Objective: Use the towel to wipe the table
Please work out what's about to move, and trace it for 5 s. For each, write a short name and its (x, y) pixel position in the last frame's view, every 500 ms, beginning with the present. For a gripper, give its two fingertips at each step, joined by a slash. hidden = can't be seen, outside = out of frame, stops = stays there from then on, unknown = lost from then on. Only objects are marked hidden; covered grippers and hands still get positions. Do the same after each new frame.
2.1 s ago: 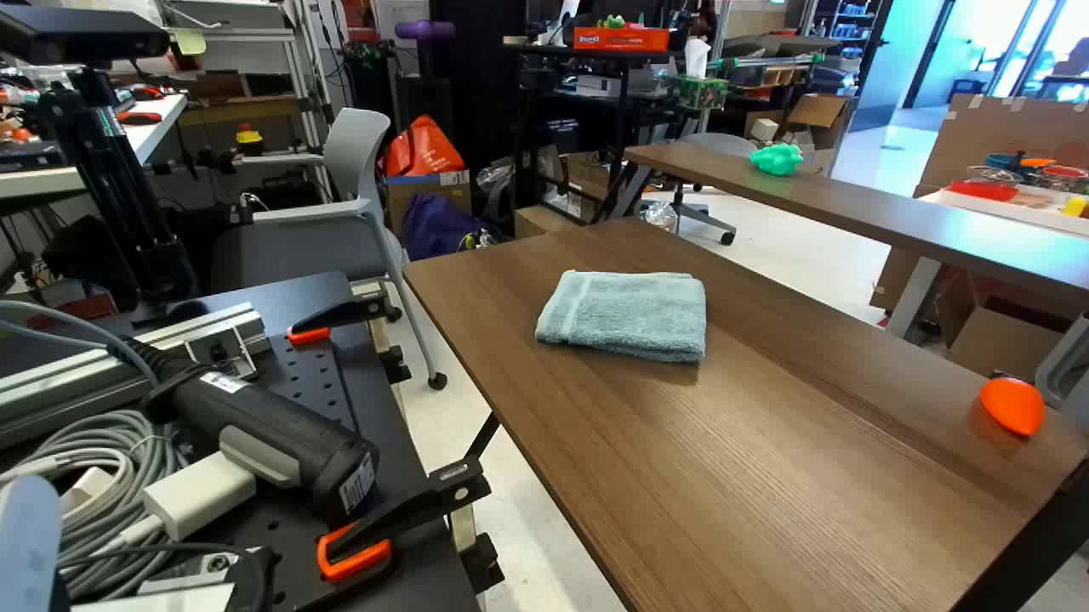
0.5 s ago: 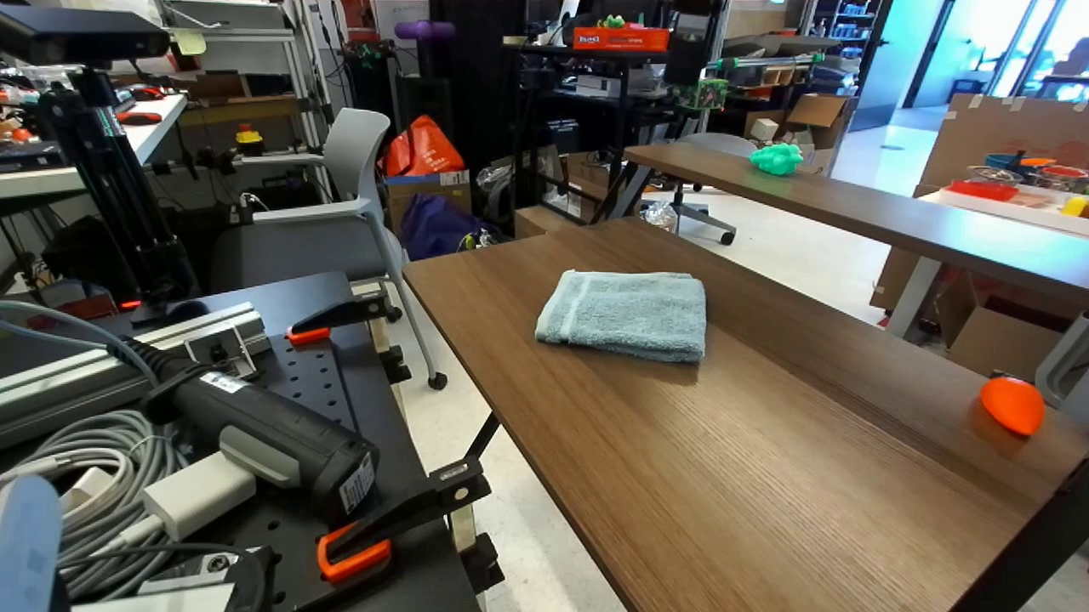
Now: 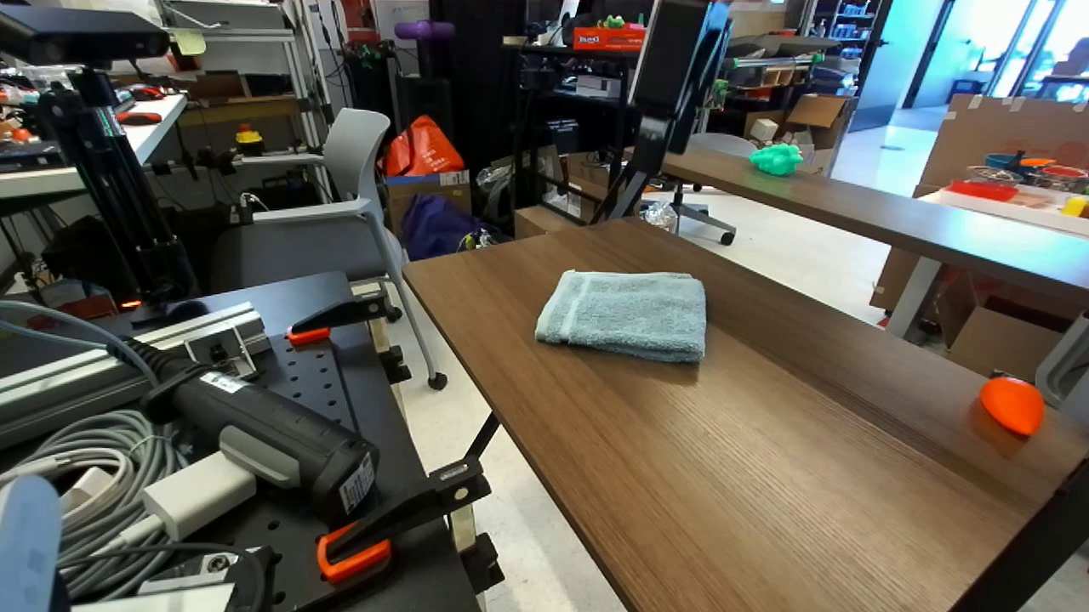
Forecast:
gripper: (650, 166)/(674, 148) (629, 290)/(661, 269) (646, 321)/(677, 297) (652, 332)/(683, 308) (632, 304)/(664, 281) (644, 321)/(678, 296) (658, 333)/(695, 307) (671, 349)/(711, 325) (671, 350)/(712, 329) (664, 337)/(706, 314) (634, 351)/(678, 329)

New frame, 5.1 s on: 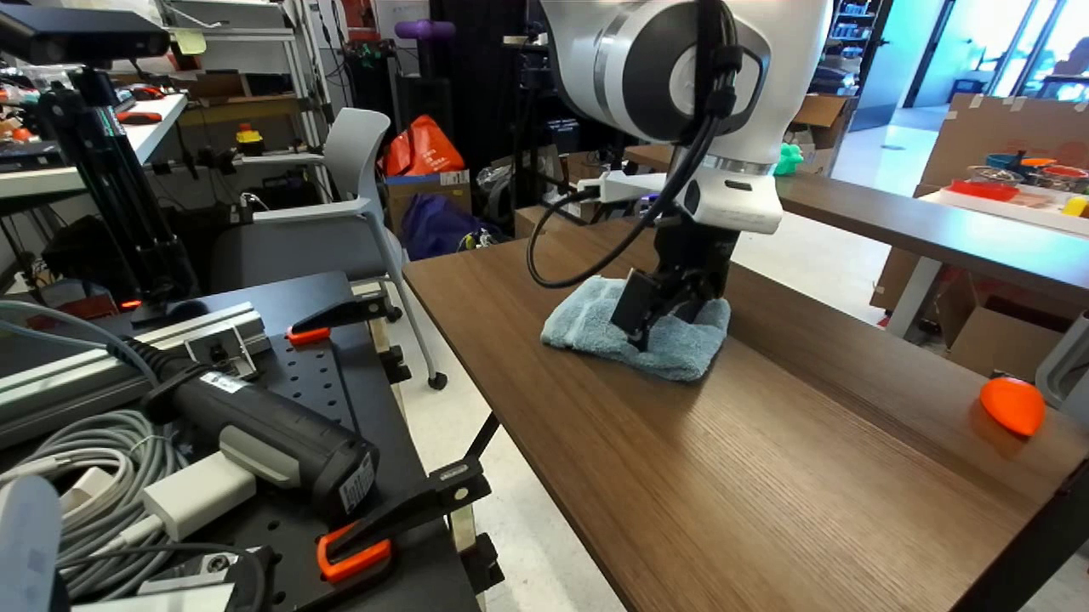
folded light blue towel: (638, 328) (715, 342) (792, 370) (761, 374) (673, 354) (596, 337) (523, 322) (485, 296) (524, 282) (544, 279) (553, 271)
gripper: (634, 357)/(678, 336) (695, 381)/(749, 366) (790, 424)/(860, 416) (758, 422)/(809, 406) (687, 399)/(714, 371) (601, 377)/(613, 345) (545, 361)/(552, 328) (512, 329)/(521, 300) (547, 317)/(563, 289) (561, 315)/(577, 287) (566, 306)/(584, 277)

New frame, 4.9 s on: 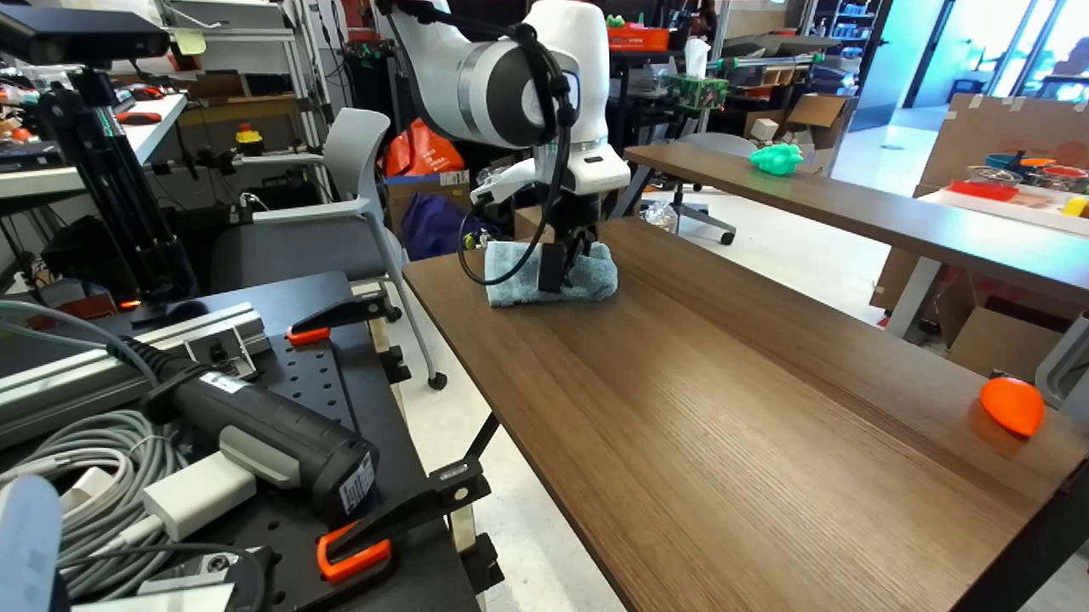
folded light blue towel: (550, 272) (579, 261) (608, 252) (645, 258) (704, 286) (670, 272) (592, 240) (565, 233) (571, 242) (626, 272) (664, 294)
gripper: (564, 308)/(582, 280) (588, 292)/(609, 262) (615, 283)/(639, 251) (646, 292)/(678, 258) (703, 325)/(741, 288) (696, 319)/(722, 277) (576, 263)/(593, 229) (530, 248)/(545, 216) (587, 263)/(608, 228) (638, 292)/(668, 253) (690, 333)/(737, 293)

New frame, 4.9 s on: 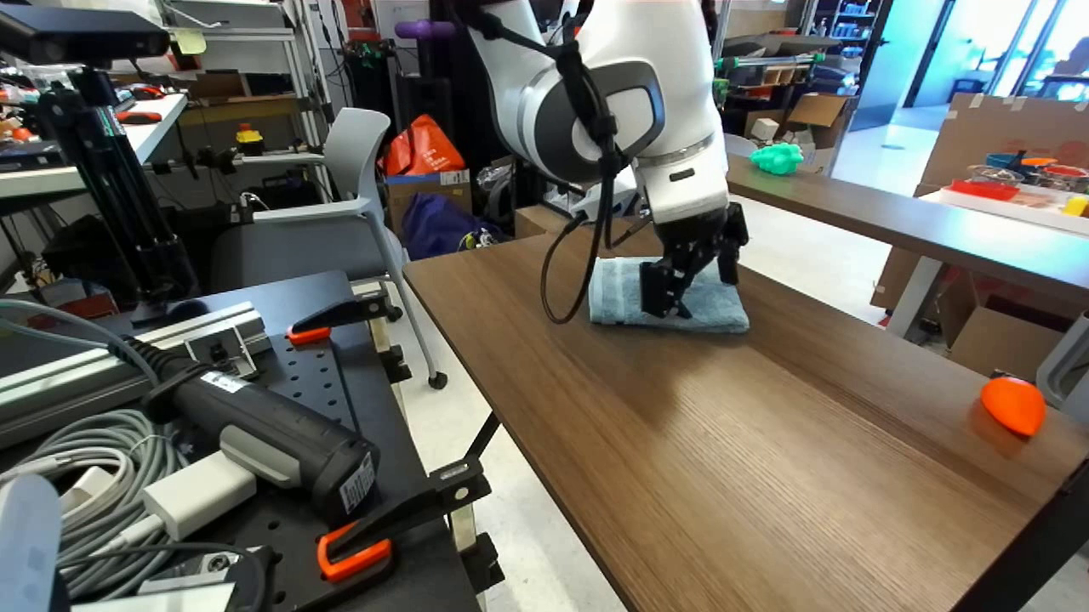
folded light blue towel: (665, 294) (662, 294) (659, 294) (657, 294) (674, 293) (727, 308) (738, 324) (738, 331) (759, 342) (851, 403) (869, 449)
gripper: (684, 324)/(726, 284) (681, 325)/(725, 285) (648, 259)/(689, 218) (624, 279)/(666, 246) (632, 322)/(672, 292) (691, 339)/(739, 309) (691, 357)/(737, 326) (689, 364)/(736, 334) (699, 363)/(751, 338) (774, 428)/(843, 405) (799, 490)/(858, 449)

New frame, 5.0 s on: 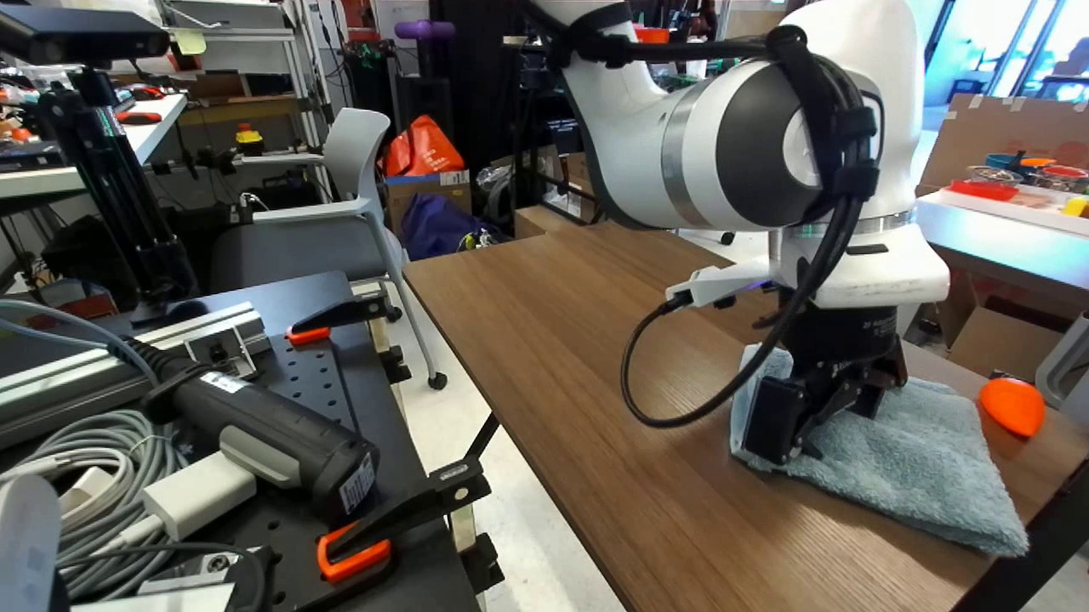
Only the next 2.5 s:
folded light blue towel: (869, 449) (860, 532) (732, 496) (670, 433) (636, 370) (609, 342)
gripper: (799, 490)/(858, 449) (812, 604)/(841, 504) (676, 583)/(692, 481) (629, 508)/(659, 438) (592, 412)/(624, 370) (565, 383)/(592, 343)

